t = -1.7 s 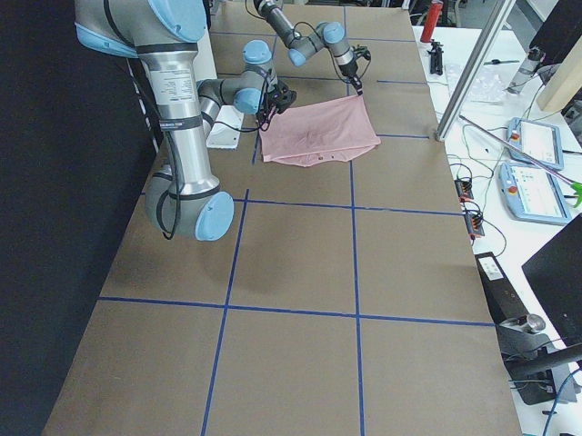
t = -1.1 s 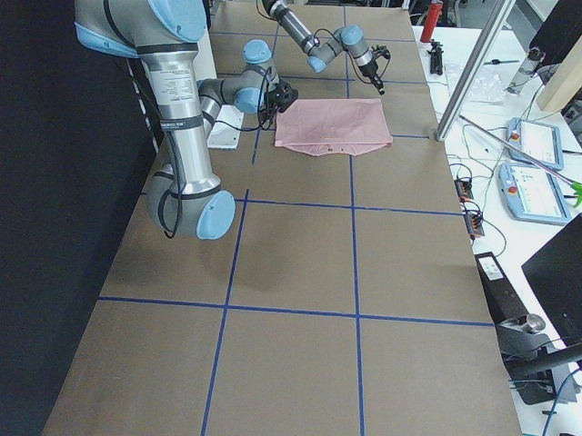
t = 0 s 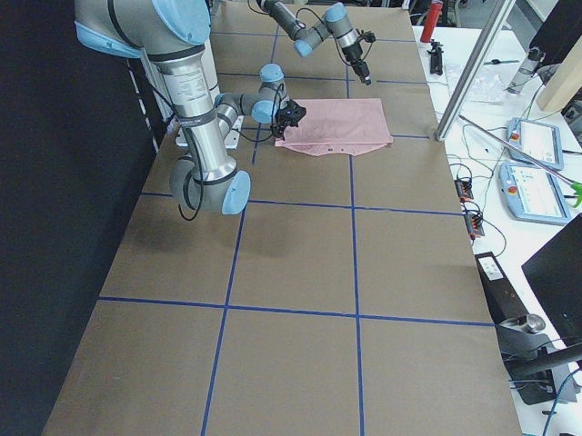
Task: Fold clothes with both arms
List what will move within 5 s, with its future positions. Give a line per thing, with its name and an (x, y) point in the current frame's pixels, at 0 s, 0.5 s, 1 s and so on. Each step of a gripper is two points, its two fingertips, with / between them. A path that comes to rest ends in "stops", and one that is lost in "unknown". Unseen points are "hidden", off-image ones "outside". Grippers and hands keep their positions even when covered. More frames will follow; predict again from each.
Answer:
robot's left gripper: (365, 84)/(369, 86) (363, 86)/(368, 88) (362, 87)/(367, 89) (361, 87)/(366, 89) (357, 87)/(361, 89) (316, 93)/(322, 94) (285, 97)/(292, 100) (275, 99)/(282, 103) (273, 101)/(280, 105) (271, 102)/(277, 106) (272, 104)/(275, 106)
robot's right gripper: (296, 128)/(283, 140) (291, 134)/(280, 145) (291, 138)/(281, 147) (287, 142)/(286, 143) (288, 140)/(287, 140) (285, 137)/(285, 138) stops

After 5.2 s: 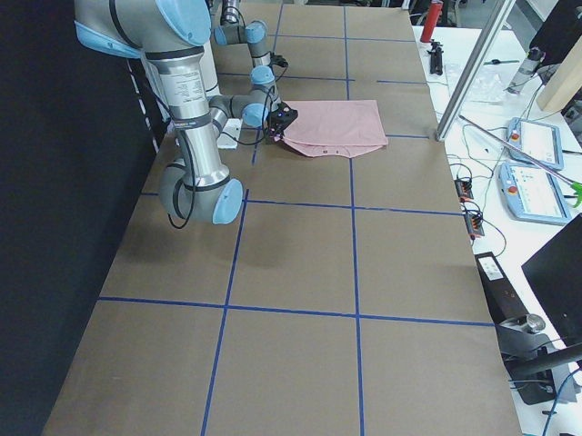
pink shirt: (331, 128) (330, 127) (327, 129) (323, 133) (318, 136) (321, 138) (324, 139) stops
robot's left gripper: (274, 104)/(274, 104) (272, 99)/(272, 99) (260, 87)/(260, 87) (279, 84)/(279, 84) (310, 89)/(310, 89) (330, 97)/(330, 97) (344, 100)/(346, 101) (354, 96)/(361, 100) (355, 79)/(359, 85) (353, 37)/(349, 45) outside/(336, 6)
robot's right gripper: (283, 137)/(282, 138) (277, 135)/(276, 136) (255, 120)/(254, 120) (279, 119)/(278, 119) (308, 120)/(307, 121) (332, 129)/(331, 130) (353, 143)/(351, 145) (381, 147)/(372, 160) (384, 156)/(374, 174) (377, 214)/(376, 239) (365, 265)/(370, 295)

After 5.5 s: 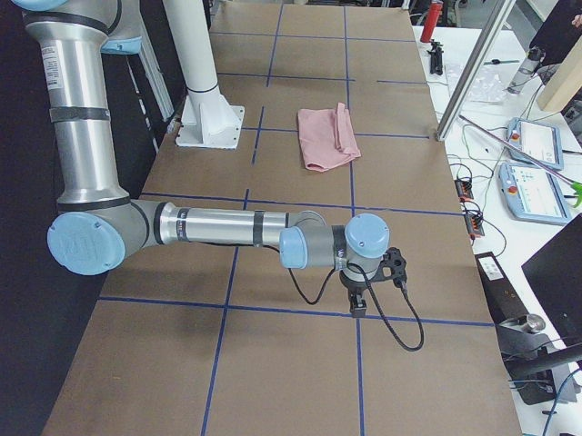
robot's left gripper: outside outside/(311, 1) outside/(309, 2) outside/(316, 2) stops
robot's right gripper: (345, 278)/(351, 310) (336, 278)/(343, 310) (324, 281)/(331, 312) (320, 279)/(326, 310) (322, 278)/(328, 309) (327, 276)/(334, 306) stops

